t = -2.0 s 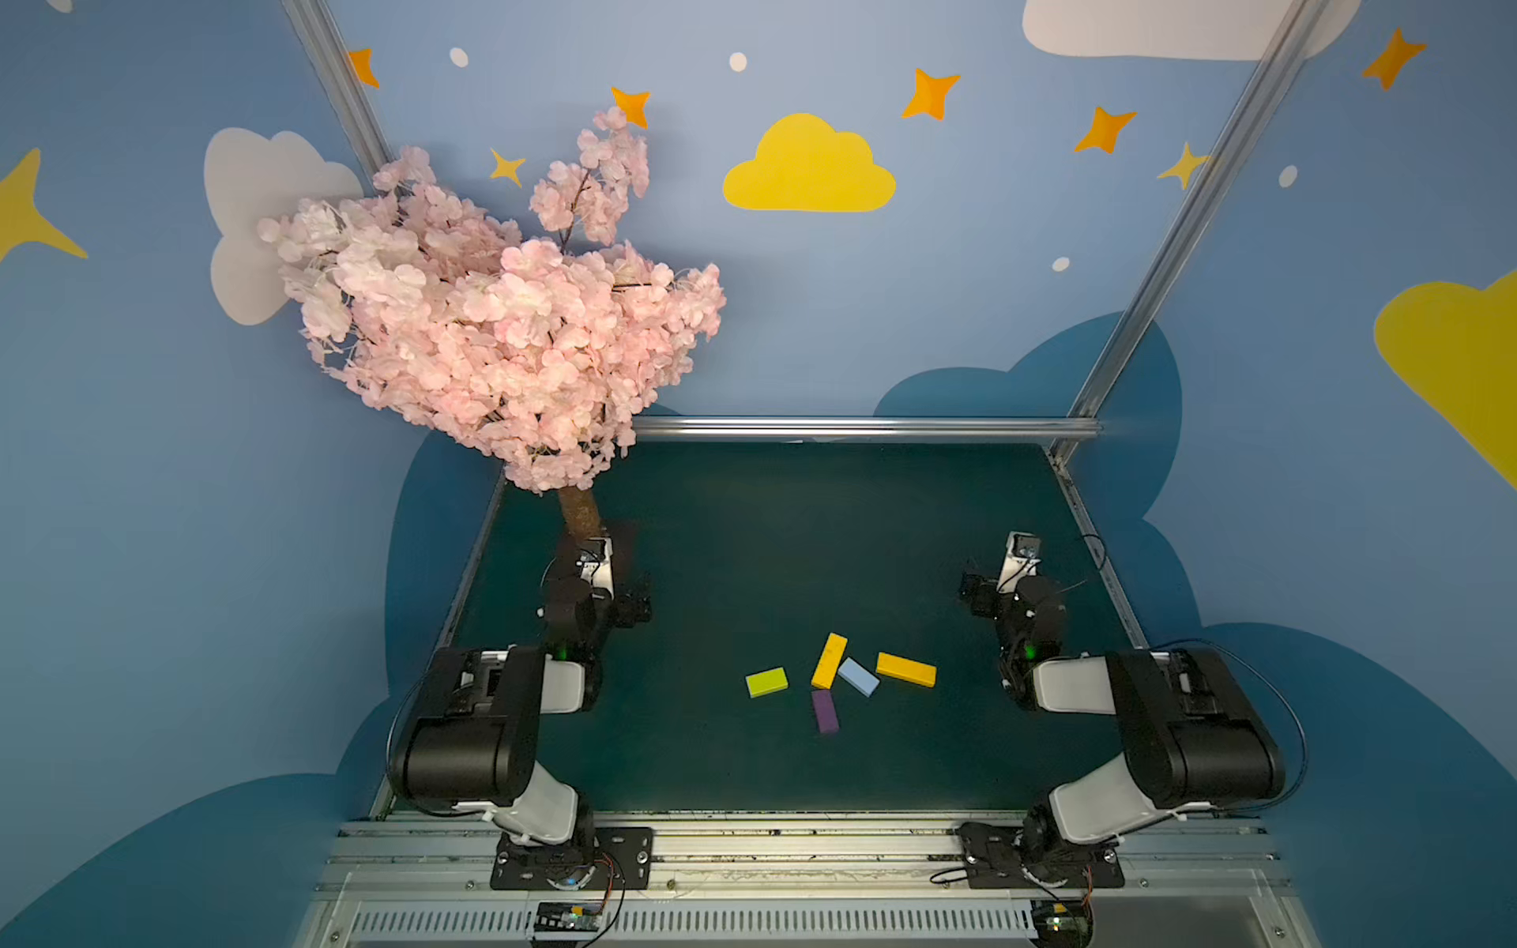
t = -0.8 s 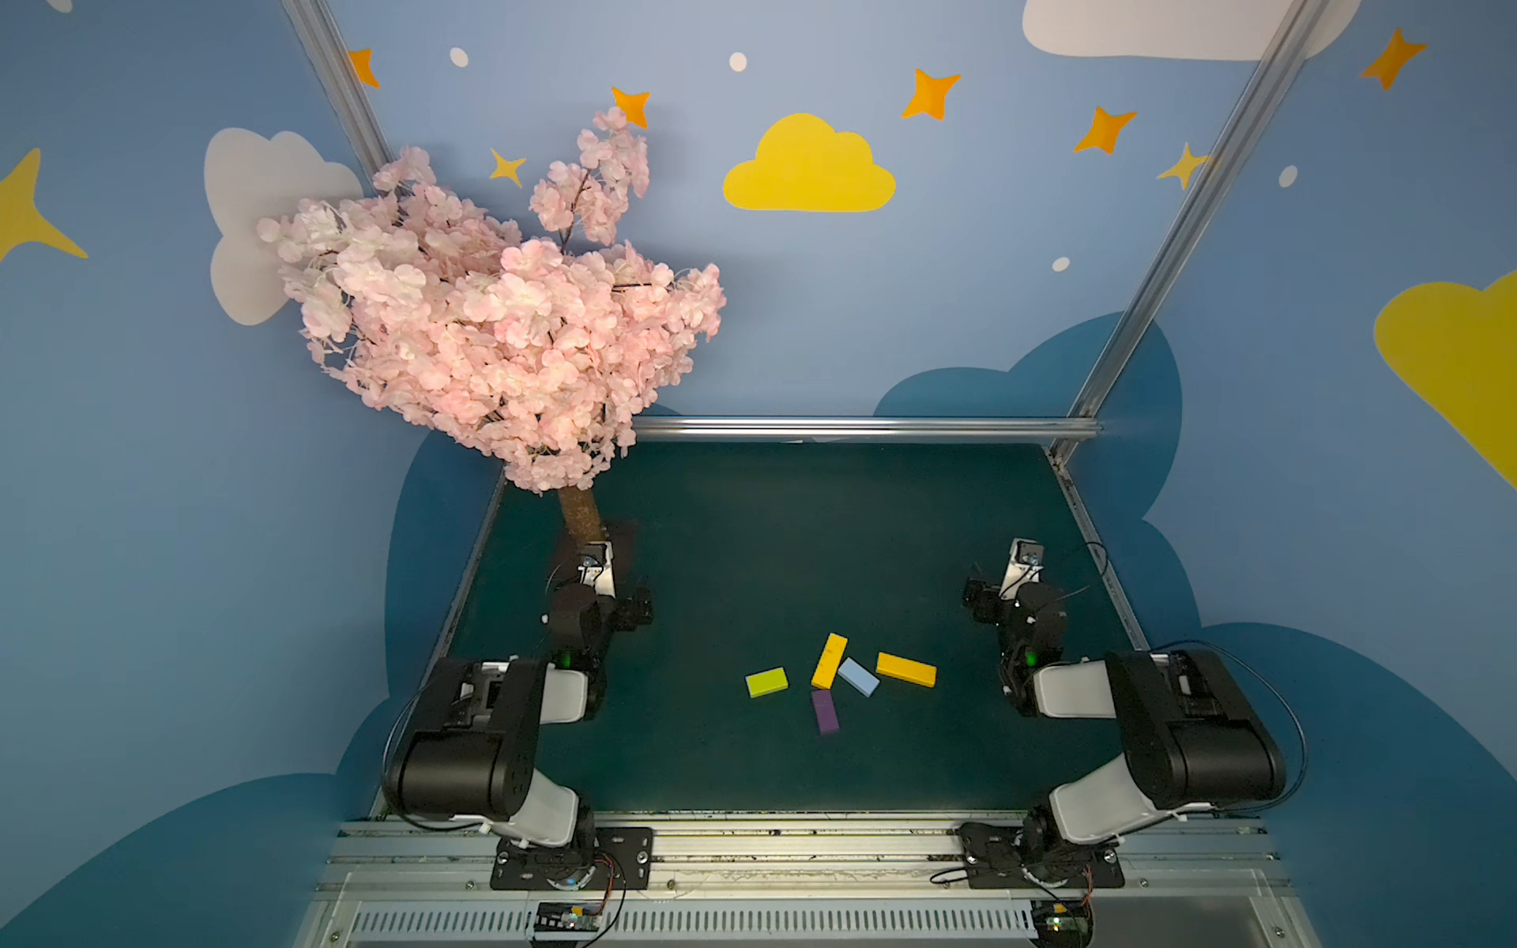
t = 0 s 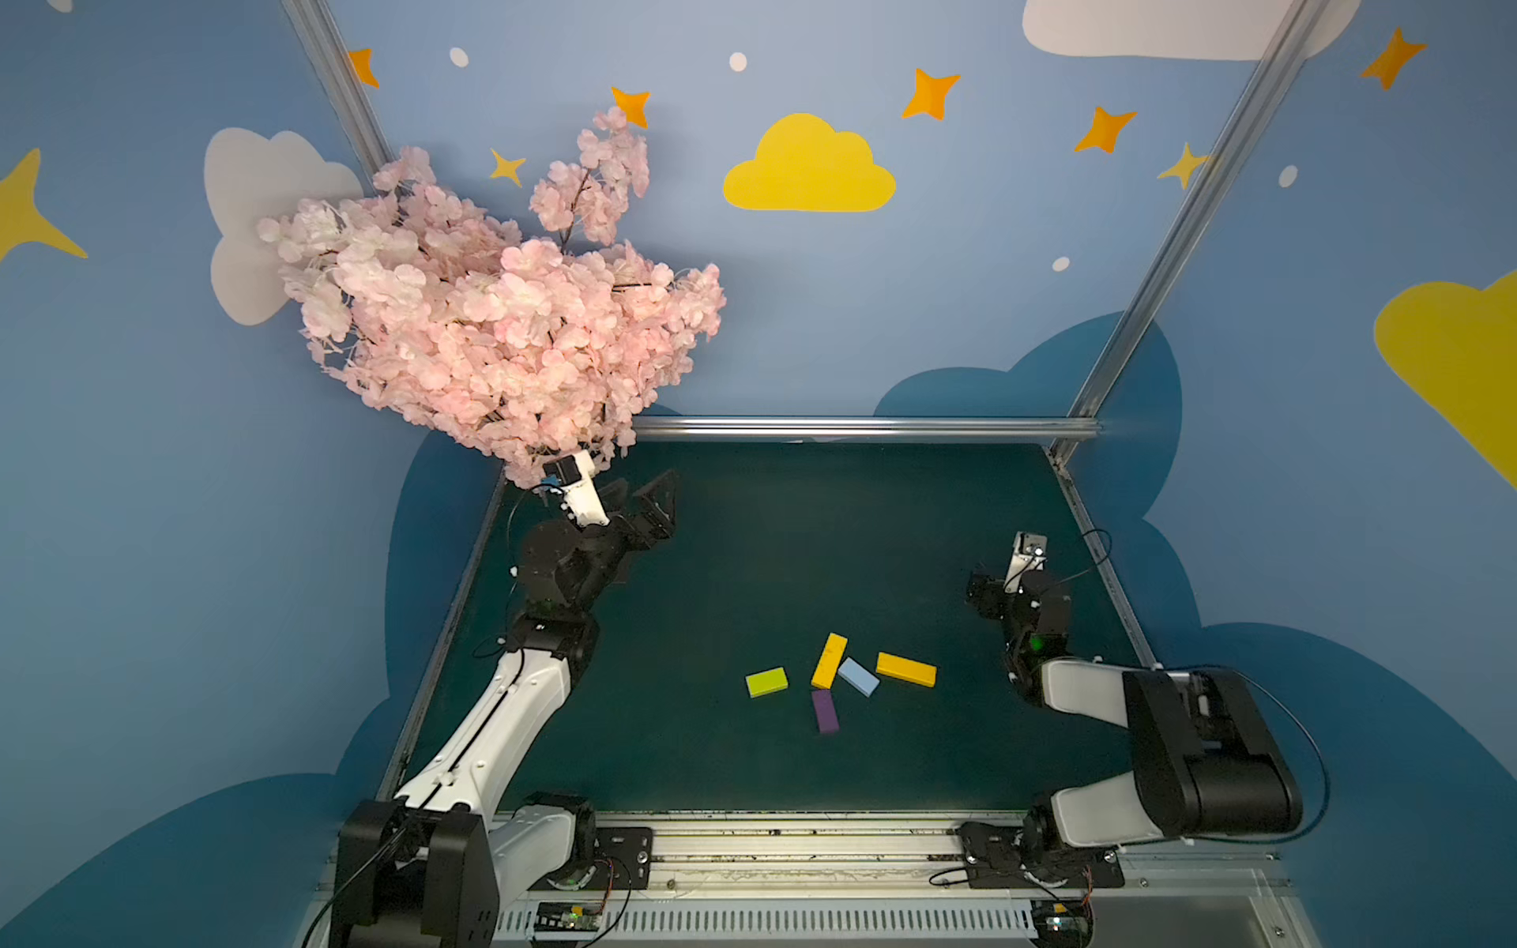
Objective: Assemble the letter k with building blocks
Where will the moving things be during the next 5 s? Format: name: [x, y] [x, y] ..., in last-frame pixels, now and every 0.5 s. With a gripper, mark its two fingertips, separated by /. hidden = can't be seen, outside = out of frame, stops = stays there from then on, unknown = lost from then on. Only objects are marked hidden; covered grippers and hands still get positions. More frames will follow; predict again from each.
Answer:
lime green block: [766, 683] [766, 683] [766, 683] [766, 683] [766, 683] hidden hidden [766, 683] [766, 683] [767, 676] [773, 645]
left gripper: [671, 474]/[678, 514] [704, 453]/[697, 476] [696, 433]/[699, 457] [780, 488]/[779, 508] [766, 626]/[789, 638] [760, 676]/[789, 670] [767, 702]/[799, 684] [777, 695]/[804, 678] [764, 699]/[785, 680] [767, 691]/[785, 676] [764, 649]/[788, 654]
right gripper: [970, 581]/[970, 600] [939, 474]/[941, 510] [909, 468]/[905, 490] [873, 493]/[883, 516] [891, 555]/[903, 578] [890, 556]/[903, 580] [890, 558]/[902, 582] [885, 562]/[897, 586] stops

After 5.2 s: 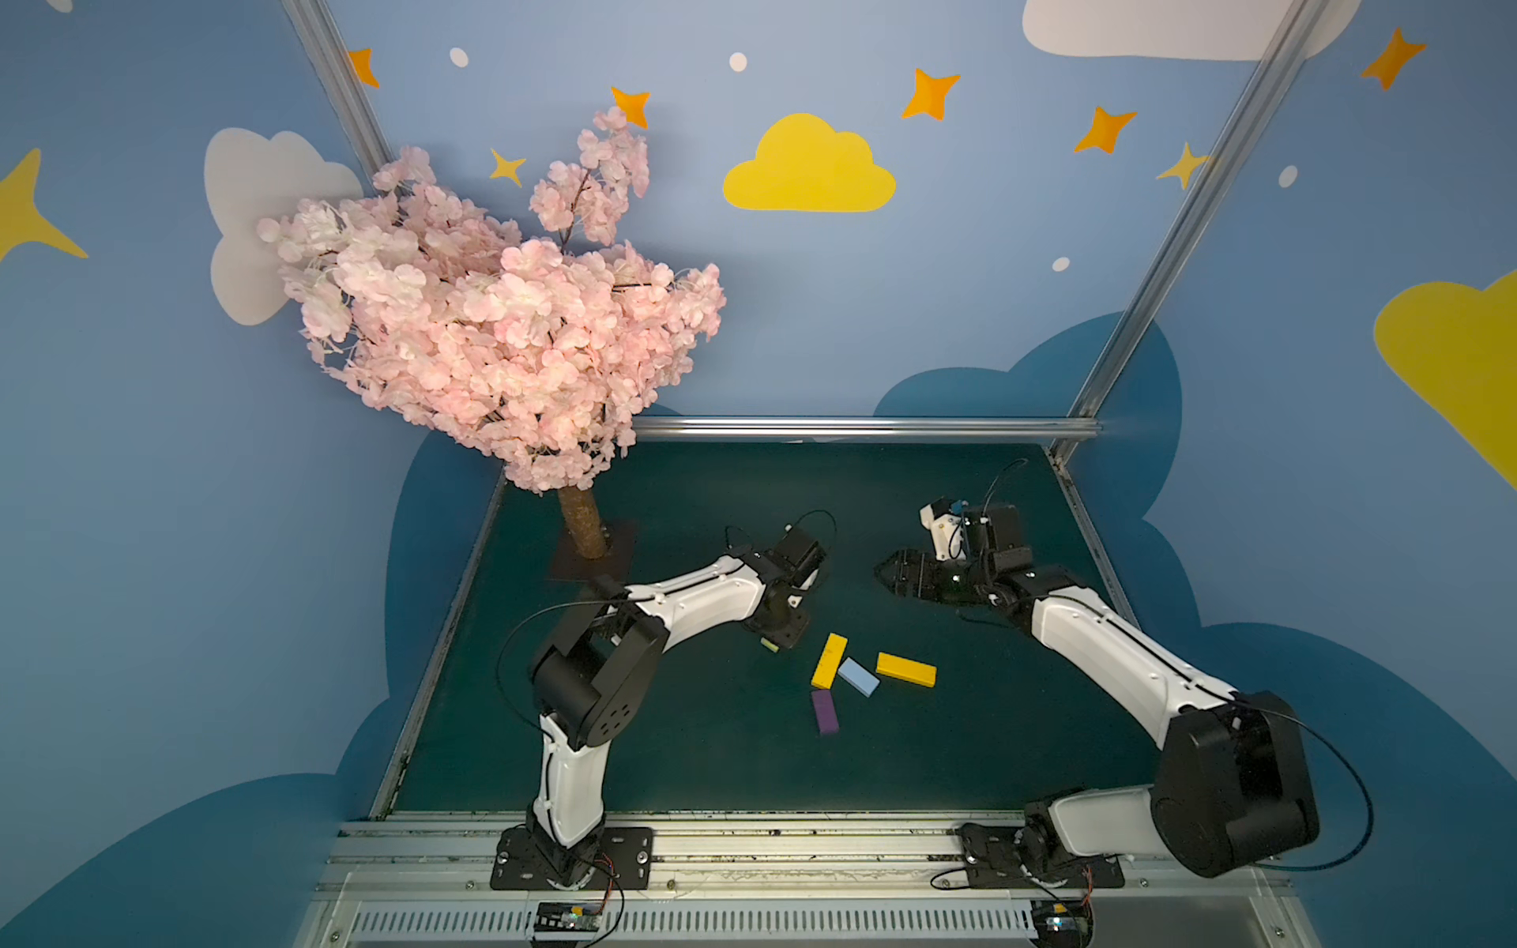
lime green block: [775, 633] [773, 602] [770, 607] [770, 608] [770, 608] [770, 607] hidden [770, 607] [770, 607] [770, 607] hidden
light blue block: [858, 678] [858, 678] [858, 678] [858, 678] [858, 678] [858, 678] [858, 678] hidden [858, 678] hidden [775, 647]
left gripper: [763, 633]/[789, 645] [761, 604]/[789, 607] [756, 609]/[787, 609] [756, 611]/[787, 611] [764, 611]/[797, 613] [767, 620]/[805, 625] [747, 630]/[782, 632] [728, 624]/[758, 621] [727, 626]/[758, 623] [721, 626]/[754, 620] [707, 622]/[737, 614]
right gripper: [875, 569]/[891, 590] [877, 574]/[896, 595] [877, 574]/[896, 595] [877, 574]/[896, 595] [882, 576]/[900, 598] [881, 598]/[901, 617] [862, 642]/[884, 660] [846, 680]/[866, 697] [847, 680]/[871, 687] [826, 675]/[850, 673] [782, 661]/[808, 658]

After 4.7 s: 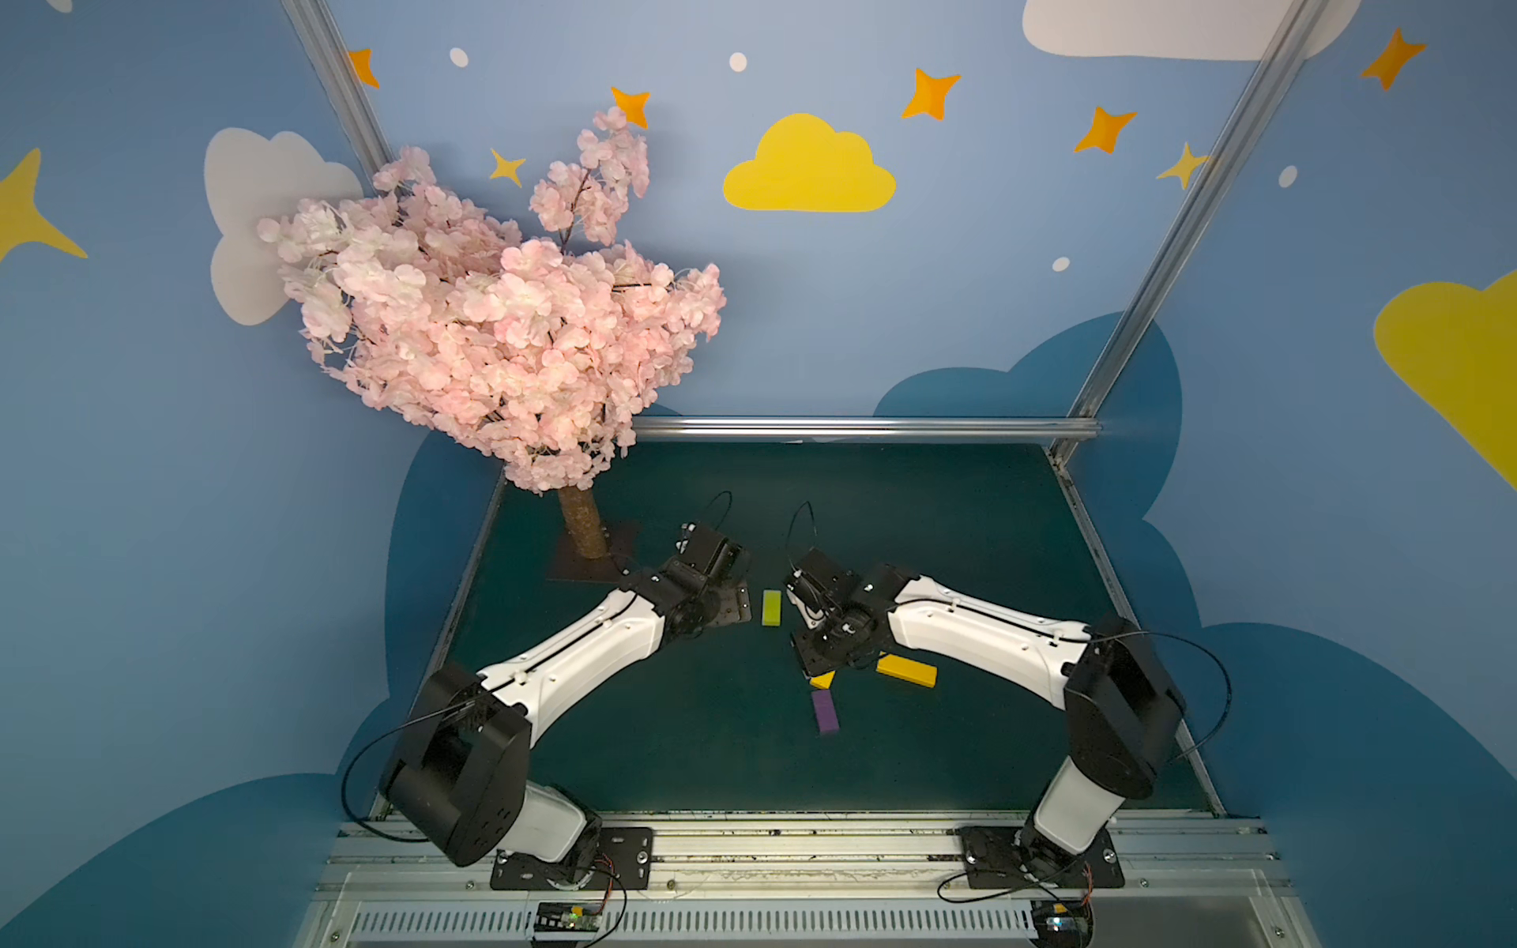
right gripper: [806, 671]/[830, 666] [761, 652]/[789, 652] [755, 652]/[783, 652] [753, 650]/[782, 650] [760, 645]/[788, 645] [759, 643]/[788, 643] [760, 643]/[789, 643] [765, 644]/[793, 644] [766, 645]/[796, 645] [756, 647]/[795, 646] [746, 649]/[794, 647]

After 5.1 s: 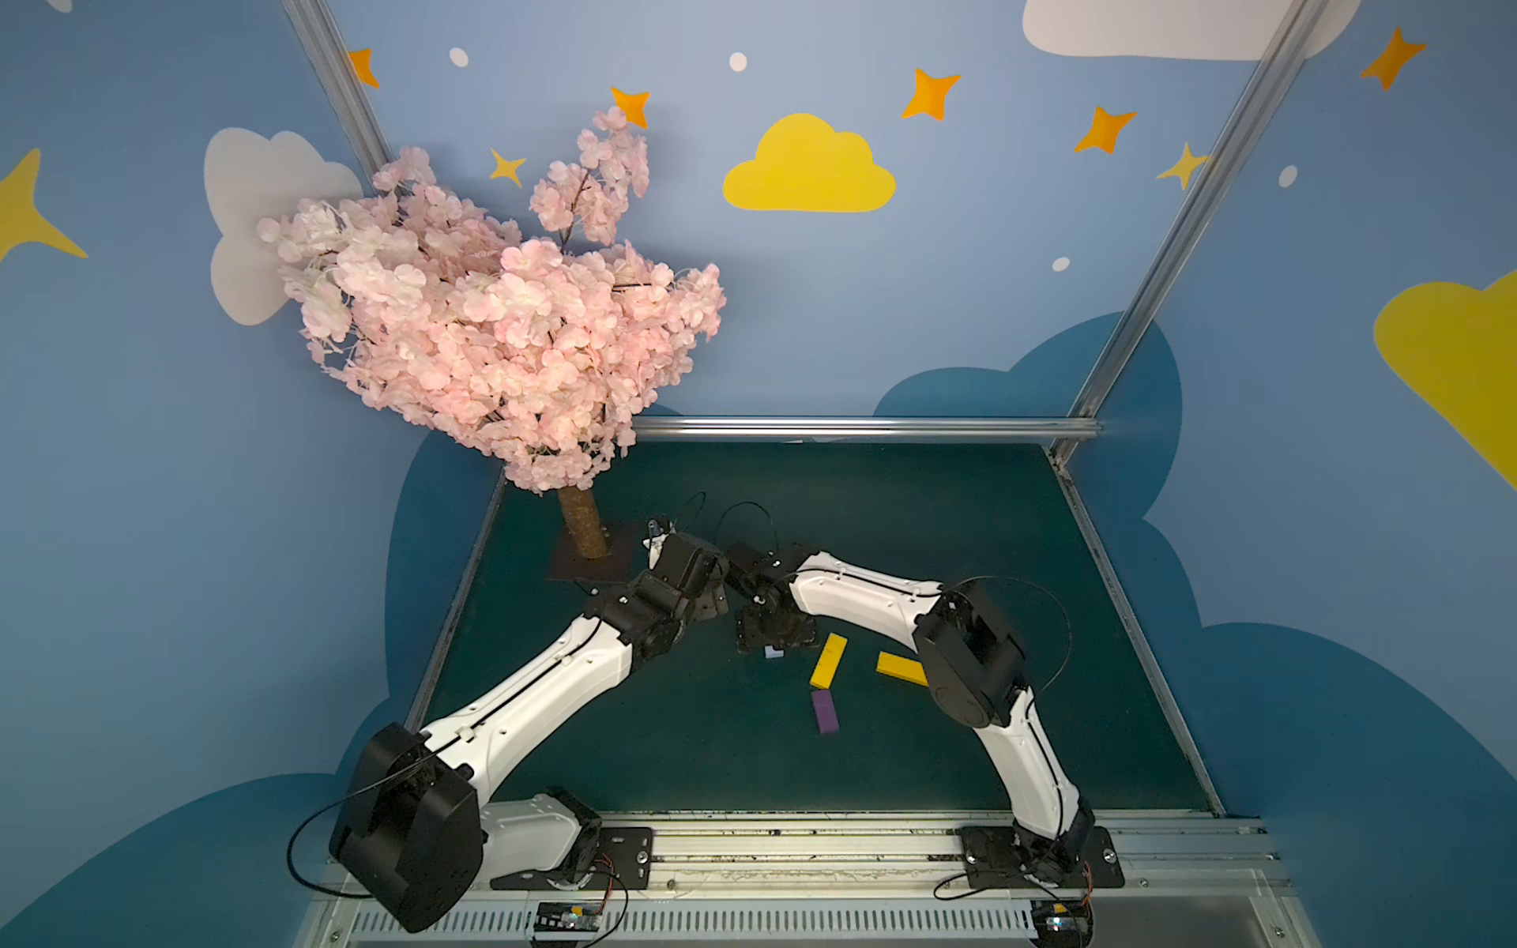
purple block: [825, 711] [825, 711] [825, 711] [825, 711] [829, 713] [824, 712] [792, 713] [780, 704] [777, 690] stops
left gripper: [697, 621]/[728, 614] [718, 664]/[751, 659] [794, 709]/[832, 706] [808, 713]/[846, 711] [812, 715]/[846, 715] [809, 712]/[838, 712] [777, 713]/[806, 713] [766, 704]/[794, 704] [763, 685]/[792, 685] stops
right gripper: [744, 649]/[794, 647] [811, 614]/[841, 616] [887, 623]/[913, 633] [917, 623]/[941, 635] [942, 623]/[965, 637] [947, 624]/[971, 638] [936, 619]/[960, 633] [929, 619]/[953, 630] [920, 619]/[943, 630] stops

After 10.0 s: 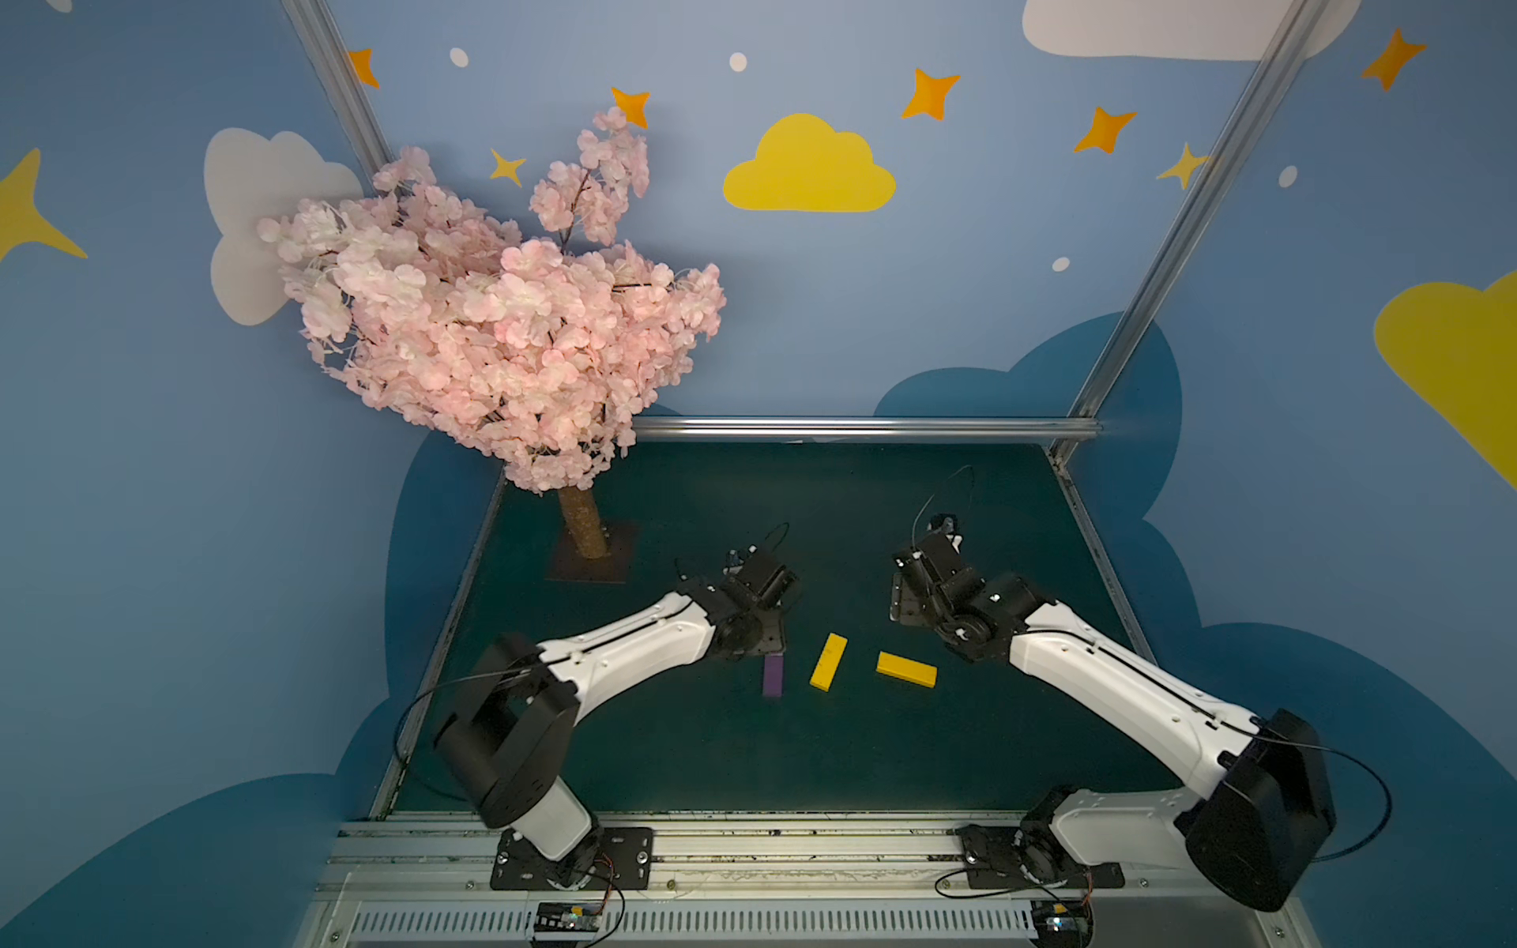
left gripper: [747, 654]/[782, 649] [709, 630]/[740, 622] stops
right gripper: [891, 619]/[922, 626] [837, 629]/[868, 629] [822, 656]/[855, 657] [827, 674]/[860, 667] [814, 669]/[848, 661] [801, 664]/[836, 655] [819, 653]/[851, 644] [853, 664]/[882, 664] [839, 664]/[867, 659] [825, 636]/[853, 633] [815, 638]/[844, 633]

